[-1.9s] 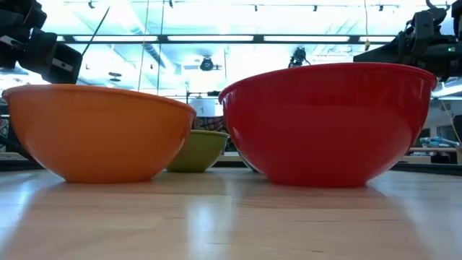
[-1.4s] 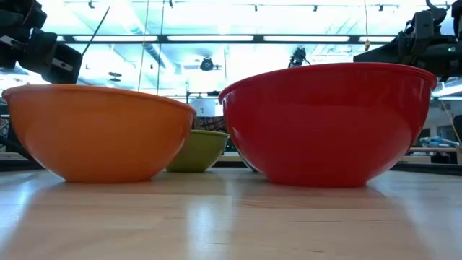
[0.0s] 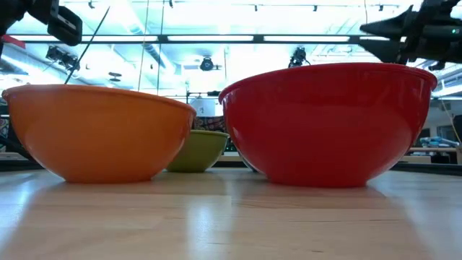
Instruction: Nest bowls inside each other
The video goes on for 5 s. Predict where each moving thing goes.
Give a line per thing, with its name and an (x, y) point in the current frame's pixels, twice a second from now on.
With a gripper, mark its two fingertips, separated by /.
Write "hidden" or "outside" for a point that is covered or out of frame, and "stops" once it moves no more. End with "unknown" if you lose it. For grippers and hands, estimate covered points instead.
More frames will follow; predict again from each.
orange bowl: (100, 133) (100, 133) (100, 133) (100, 133) (105, 133) (109, 133) (122, 121) (164, 58) (239, 71) (313, 84) hidden
robot's left gripper: outside (93, 1)/outside (101, 16)/outside (96, 16)/(81, 1) (87, 42)/(71, 27) (87, 47)/(69, 33) (97, 34)/(80, 24) (107, 6)/outside (112, 21)/(105, 12) (133, 77)/(127, 73) (153, 110)/(148, 113)
robot's right gripper: (358, 23)/(356, 37) (358, 2)/(353, 18) outside outside (151, 53)/(154, 59) (140, 115)/(136, 107) (142, 112)/(141, 110) (175, 46)/(175, 44) (259, 38)/(259, 37) (314, 43)/(312, 43) (339, 91)/(331, 87)

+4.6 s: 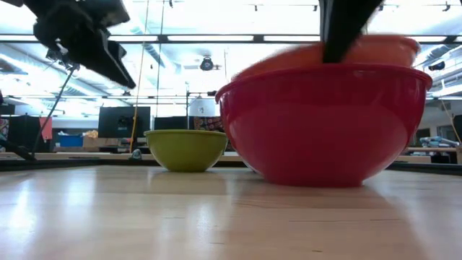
large red bowl: (324, 125) (336, 123) stops
lime green bowl: (187, 150) (187, 150) (187, 150) (181, 149) (191, 114) (245, 49) (320, 59) hidden hidden hidden hidden
robot's left gripper: (135, 87)/(128, 84) (157, 112)/(153, 115) (169, 118)/(165, 122) (173, 138)/(169, 144) (177, 132)/(177, 132) (234, 39)/(234, 39) (293, 93)/(291, 94) (292, 71)/(282, 76) (226, 32)/(219, 28) (190, 51)/(184, 45) (183, 66)/(173, 60)
robot's right gripper: (329, 63)/(327, 63) (341, 86)/(331, 81) (314, 1)/(309, 5) (306, 32)/(306, 37) (316, 52)/(315, 54) (339, 13)/(339, 17) (354, 28)/(356, 32) (352, 35)/(354, 40) (356, 75)/(361, 77) (330, 105)/(337, 106) (289, 127)/(296, 129)

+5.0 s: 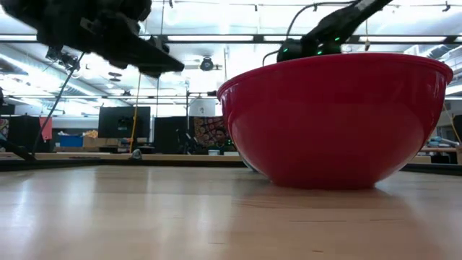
teal bowl: (269, 155) (269, 155) hidden (253, 47) hidden hidden hidden hidden hidden hidden hidden
robot's left gripper: (183, 66)/(173, 60) (168, 97)/(157, 91) (168, 97)/(157, 91) (170, 98)/(161, 94) (173, 98)/(167, 94) (180, 90)/(176, 87) (180, 76)/(176, 72) (172, 86)/(167, 83) (174, 84)/(169, 81) (178, 77)/(173, 74) (176, 68)/(171, 63)
robot's right gripper: (289, 127)/(296, 129) (283, 149)/(288, 150) (279, 150)/(280, 150) (258, 84)/(259, 85) (282, 69)/(282, 71) (307, 109)/(307, 111) (309, 85)/(310, 90) (329, 113)/(333, 111) (340, 143)/(348, 141) (354, 155)/(356, 155) (324, 109)/(324, 109)

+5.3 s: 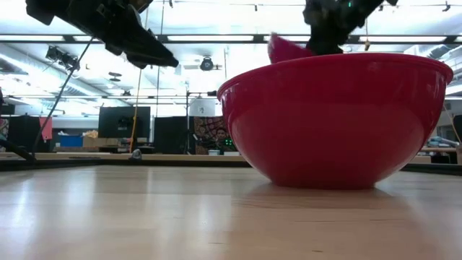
robot's left gripper: (177, 63)/(172, 57) (178, 59)/(173, 52) (171, 61)/(164, 54) (152, 51)/(140, 43) (140, 57)/(134, 49) (128, 68)/(122, 58) (120, 71)/(112, 61) stops
robot's right gripper: (298, 62)/(299, 64) (299, 119)/(299, 120) (303, 107)/(306, 112) (322, 85)/(326, 93) (343, 75)/(345, 89) (356, 67)/(352, 84) (365, 45)/(357, 64) stops

